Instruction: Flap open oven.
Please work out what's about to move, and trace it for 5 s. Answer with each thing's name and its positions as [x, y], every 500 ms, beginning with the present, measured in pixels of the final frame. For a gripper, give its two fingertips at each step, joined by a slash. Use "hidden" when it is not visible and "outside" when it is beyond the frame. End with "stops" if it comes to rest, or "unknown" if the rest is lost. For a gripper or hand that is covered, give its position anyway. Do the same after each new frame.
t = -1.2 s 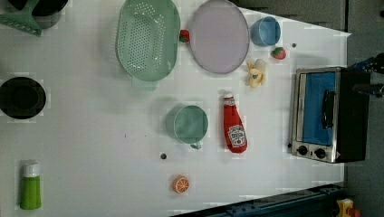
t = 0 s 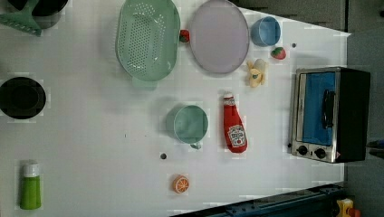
blue oven door with black handle: [318, 108] [318, 108] [318, 108] [318, 108] [318, 108] [318, 108] [316, 108] [303, 108] [288, 106] [284, 106] [284, 106]
robot gripper: [369, 152]/[367, 144] [355, 133]/[354, 130] [345, 115]/[345, 113] [333, 120]/[333, 118] [331, 116]/[331, 113] [329, 114]/[329, 111] [323, 112]/[323, 109] [297, 113]/[297, 110] [272, 116]/[272, 113] [265, 110]/[265, 107] [298, 95]/[298, 91]

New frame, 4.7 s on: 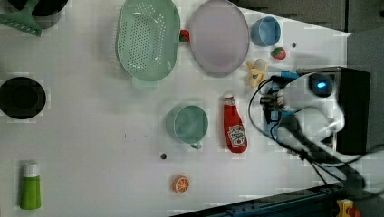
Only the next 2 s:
robot gripper: [263, 103]/[263, 100] [326, 89]/[326, 84] outside outside [352, 106]/[350, 100]

